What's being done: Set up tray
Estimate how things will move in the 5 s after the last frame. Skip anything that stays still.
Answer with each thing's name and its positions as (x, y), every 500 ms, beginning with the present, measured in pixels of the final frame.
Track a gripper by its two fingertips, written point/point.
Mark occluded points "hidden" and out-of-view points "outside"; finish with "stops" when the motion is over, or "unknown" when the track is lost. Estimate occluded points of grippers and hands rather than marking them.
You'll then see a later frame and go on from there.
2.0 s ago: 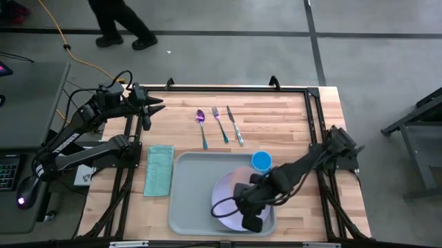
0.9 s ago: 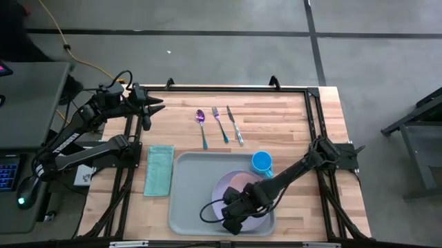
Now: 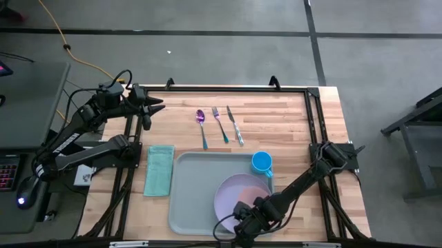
robot's left gripper: (163, 101)/(165, 107) (163, 101)/(165, 107) (163, 101)/(165, 107) (162, 106)/(164, 112) (151, 134)/(152, 137) (145, 140)/(146, 144) (150, 143)/(151, 148) (158, 141)/(157, 147) (160, 141)/(156, 146) (167, 139)/(163, 145) (172, 137)/(169, 144)
robot's right gripper: (247, 230)/(247, 230) (246, 230)/(247, 227) (242, 228)/(244, 222) (232, 207)/(235, 200) (254, 169)/(257, 162) (262, 163)/(265, 157) (264, 162)/(267, 156) (267, 168)/(270, 161) (268, 172)/(272, 165) stops

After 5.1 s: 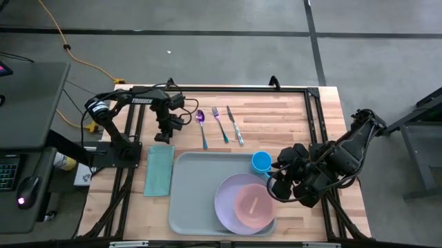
robot's left gripper: (171, 138)/(168, 145) (169, 143)/(166, 148) (169, 142)/(166, 148) (169, 143)/(167, 149) (169, 145)/(166, 151) (169, 145)/(167, 152) stops

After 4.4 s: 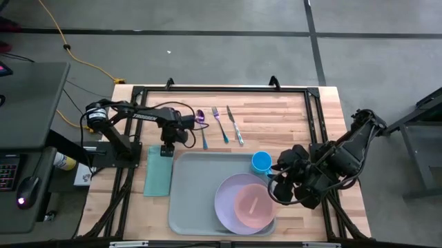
teal cloth napkin: (159, 170) (159, 169) (159, 168) (160, 167) (160, 165) (160, 166) (165, 175) (172, 188) (175, 200) (192, 195) (196, 197)
robot's left gripper: (169, 146)/(168, 154) (169, 146)/(168, 154) (168, 149)/(168, 151) (169, 146)/(169, 147) (167, 143)/(167, 144) (165, 147)/(165, 147) (165, 156)/(165, 156) (172, 172)/(172, 172) (179, 187)/(179, 187) (198, 174)/(198, 175) (196, 173)/(196, 173)

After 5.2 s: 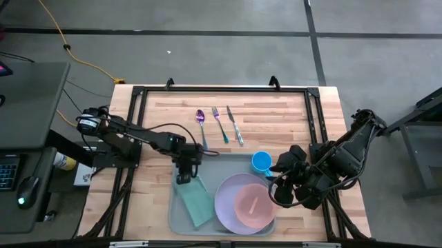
teal cloth napkin: (195, 200) (194, 196) (193, 193) (192, 193) (192, 193) (193, 189) stops
robot's left gripper: (190, 174)/(190, 174) (192, 170)/(191, 170) (192, 172)/(192, 172) (199, 172)/(199, 172) (203, 171)/(203, 171) (204, 165)/(204, 166) (204, 164)/(203, 168) (205, 156)/(203, 166) (201, 154)/(201, 158) (191, 126)/(192, 129) (177, 108)/(180, 119)
robot's right gripper: (267, 178)/(270, 171) (267, 176)/(269, 169) (266, 176)/(269, 169) (266, 175)/(269, 168) (266, 176)/(269, 169) (267, 178)/(270, 171) (268, 179)/(270, 172) (268, 179)/(270, 172) (268, 176)/(270, 169) (265, 154)/(269, 149) (248, 114)/(253, 111)

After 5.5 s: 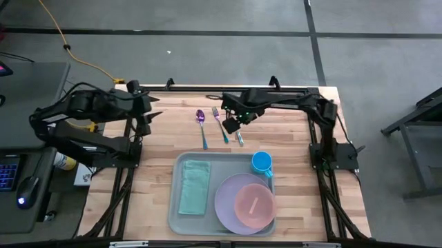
metal table knife: (235, 126) (235, 126) (235, 126) (235, 126) (235, 126) (234, 125) (231, 123) (228, 122) (222, 128) (213, 152) (198, 162)
robot's left gripper: (159, 100)/(162, 113) (151, 101)/(154, 113) (151, 101)/(153, 113) (151, 101)/(153, 113) (150, 101)/(152, 114) (150, 102)/(152, 114) (147, 101)/(149, 113) (143, 100)/(146, 113) stops
robot's right gripper: (235, 126)/(244, 121) (233, 133)/(241, 128) (234, 135)/(242, 130) (235, 139)/(243, 134) (235, 141)/(242, 137) (236, 142)/(240, 140) (237, 145)/(237, 145) (237, 140)/(237, 140) (230, 144)/(230, 144) (218, 177)/(219, 177) (205, 197)/(205, 197)

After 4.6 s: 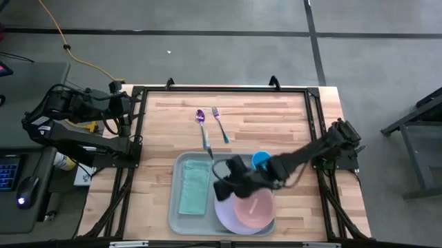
metal table knife: (213, 161) (194, 163) (188, 166) (196, 175) (196, 186) (200, 187) (204, 187) stops
robot's right gripper: (216, 184)/(217, 183) (197, 195)/(197, 195) (187, 192)/(187, 192) (196, 194)/(197, 194) (197, 203)/(197, 203) (201, 203)/(201, 203) (202, 204)/(202, 204) (201, 205)/(203, 205) (190, 198)/(191, 198) (167, 161)/(168, 161) (196, 119)/(199, 118)

